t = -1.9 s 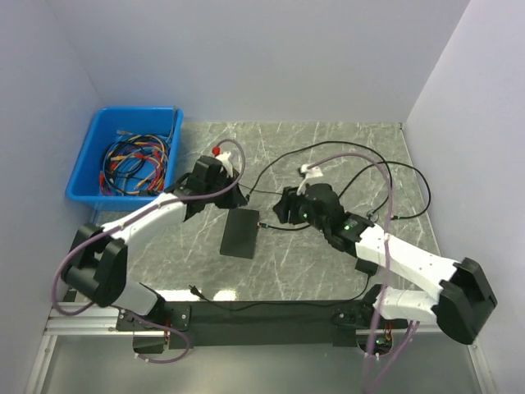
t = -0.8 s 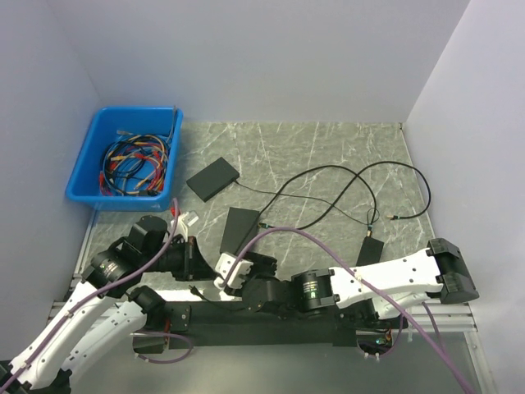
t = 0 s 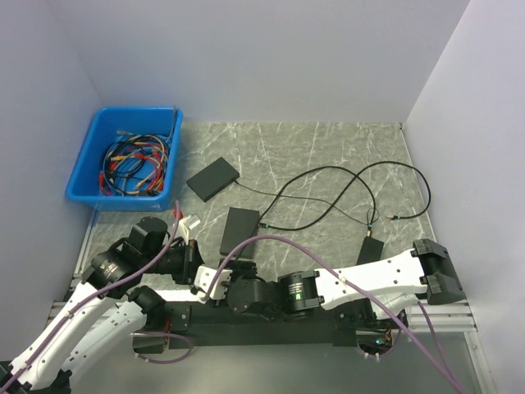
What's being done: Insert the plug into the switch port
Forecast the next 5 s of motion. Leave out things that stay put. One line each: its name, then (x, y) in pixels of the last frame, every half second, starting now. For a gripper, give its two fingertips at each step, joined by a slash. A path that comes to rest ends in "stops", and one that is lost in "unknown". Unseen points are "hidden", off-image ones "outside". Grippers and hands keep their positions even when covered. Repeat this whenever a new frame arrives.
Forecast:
black cable with plugs: (312, 204) (310, 205) (309, 205) (311, 203) (317, 197) (322, 191) (326, 187) (325, 187) (325, 187) (326, 187) (342, 186)
robot's left gripper: (217, 280)/(217, 280) (216, 282)/(216, 282) (214, 283)/(215, 283) (213, 281)/(214, 281) (209, 258)/(215, 258) (219, 234)/(226, 234) (228, 213)/(238, 214) (226, 211)/(235, 212) (231, 214)/(236, 215) (240, 212)/(240, 212) (254, 206)/(255, 206)
robot's right gripper: (221, 282)/(227, 262) (218, 285)/(221, 267) (215, 284)/(217, 273) (216, 283)/(217, 277) (225, 271)/(227, 267) (240, 244)/(242, 242) (238, 229)/(240, 227) (232, 224)/(234, 223) (232, 224)/(234, 222) (240, 223)/(242, 221) (278, 205)/(293, 199)

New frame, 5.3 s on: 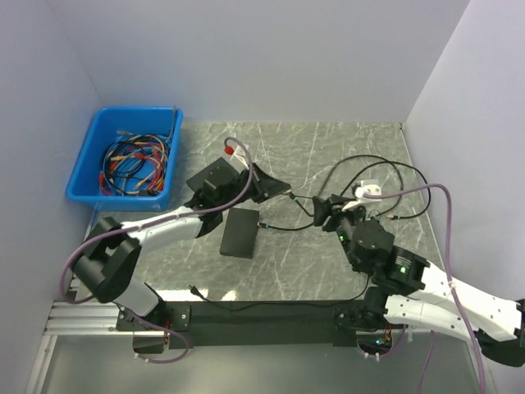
black cable with plugs: (357, 185) (360, 192) (355, 194) (349, 195) (345, 196) (345, 197) (345, 197) (344, 198) (343, 198) (348, 201) (357, 205)
robot's left gripper: (289, 185)/(289, 185) (279, 203)/(279, 202) (257, 210)/(257, 210) (251, 211)/(251, 211) (251, 211)/(251, 210) (251, 210)/(251, 210) (251, 210)/(251, 210) (251, 210)/(251, 209) (251, 209)/(251, 209) (245, 212)/(251, 209) (236, 230)/(241, 228)
robot's right gripper: (313, 196)/(330, 195) (288, 213)/(299, 210) (268, 227)/(275, 222) (254, 219)/(262, 214) (252, 220)/(259, 215) (252, 222)/(258, 218) (252, 220)/(256, 217) (252, 221)/(256, 218) (253, 221)/(255, 219) (261, 219)/(263, 217) (280, 221)/(283, 220)

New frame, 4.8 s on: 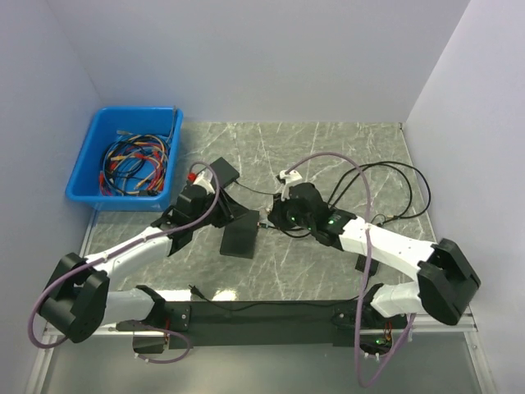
black cable with plugs: (351, 202) (364, 208) (367, 213) (367, 214) (367, 214) (367, 215) (365, 216) (362, 218) (355, 216) (347, 212) (345, 211)
robot's left gripper: (242, 214)/(248, 210) (237, 249)/(242, 246) (240, 255)/(248, 251) (232, 263)/(240, 258) (233, 254)/(242, 249) (225, 245)/(234, 240) (205, 221)/(226, 211) (213, 207)/(236, 203) (228, 212)/(248, 211) (230, 217)/(249, 218) (219, 221)/(240, 221)
robot's right gripper: (269, 217)/(272, 216) (290, 225)/(292, 225) (292, 227)/(294, 227) (291, 228)/(294, 228) (291, 231)/(294, 231) (290, 232)/(292, 231) (289, 236)/(291, 235) (282, 245)/(284, 244) (272, 260)/(275, 259) (263, 257)/(265, 256) (260, 248)/(262, 247)

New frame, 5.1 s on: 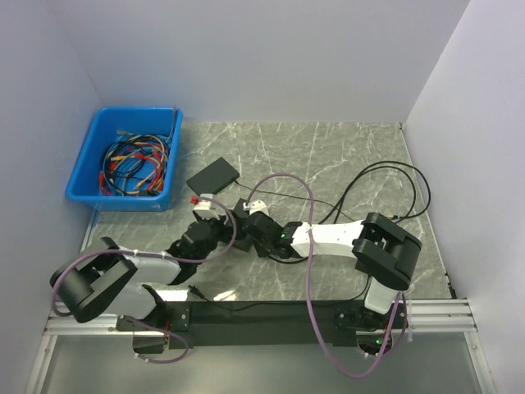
robot's left gripper: (224, 216)/(247, 217) (221, 215)/(245, 215) (225, 216)/(245, 220) (234, 212)/(249, 215) (237, 211)/(250, 214) stops

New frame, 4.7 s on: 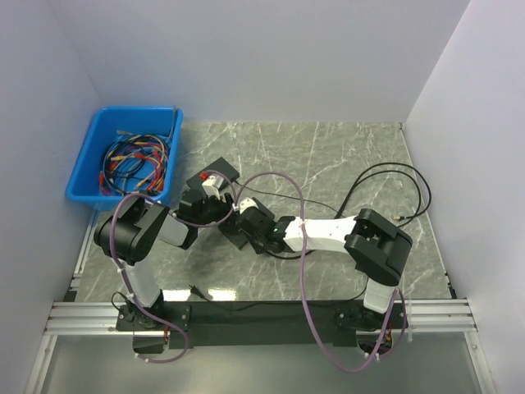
black network switch: (246, 223) (245, 222) (245, 219) (244, 217) (244, 211) (243, 206) (243, 203) (242, 200) (243, 198) (248, 205) (253, 216)
robot's left gripper: (239, 210)/(249, 213) (238, 210)/(248, 212) (237, 206)/(245, 208) (239, 205)/(245, 206) (245, 199)/(251, 200) (247, 196)/(252, 198) (247, 193)/(252, 195) (248, 189)/(252, 190) (248, 187)/(252, 188) (247, 196)/(251, 196) (246, 211)/(250, 210)
robot's right gripper: (257, 244)/(259, 242) (257, 241)/(259, 239) (255, 236)/(257, 235) (257, 236)/(258, 235) (260, 231)/(262, 230) (259, 228)/(261, 227) (260, 226)/(261, 225) (257, 222)/(259, 221) (256, 220)/(258, 219) (264, 224)/(266, 224) (271, 234)/(273, 233)

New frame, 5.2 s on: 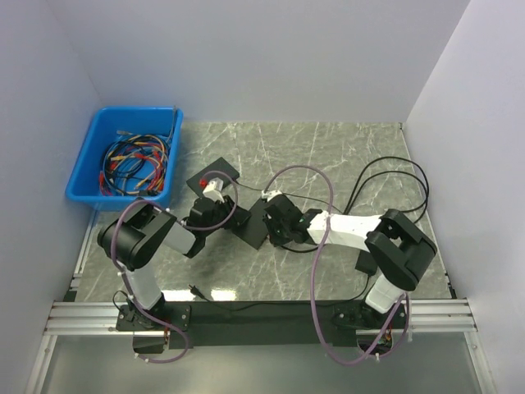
black network switch: (255, 222) (258, 223) (262, 220) (262, 216) (258, 212) (252, 212) (246, 217) (236, 224) (231, 229) stops
black cable with plugs: (353, 211) (353, 213) (356, 216) (358, 217) (357, 215) (354, 211) (350, 208) (344, 203) (341, 197) stops
black cable with plugs: (371, 193) (372, 194) (373, 194) (373, 194) (371, 191) (368, 189) (364, 188) (359, 186) (352, 181) (349, 178) (349, 178)
robot's left gripper: (246, 216)/(250, 215) (250, 214)/(256, 214) (258, 210)/(263, 211) (259, 208)/(262, 208) (255, 204)/(259, 204) (247, 201)/(251, 201) (230, 214)/(233, 213) (217, 232)/(227, 229) (214, 244)/(230, 240) stops
robot's right gripper: (272, 239)/(274, 239) (273, 241)/(275, 240) (275, 240)/(277, 238) (276, 235)/(278, 234) (273, 229)/(275, 228) (267, 224)/(269, 223) (258, 229)/(260, 228) (251, 236)/(253, 234) (242, 228)/(249, 221) (235, 216)/(247, 206) (247, 218)/(261, 209)

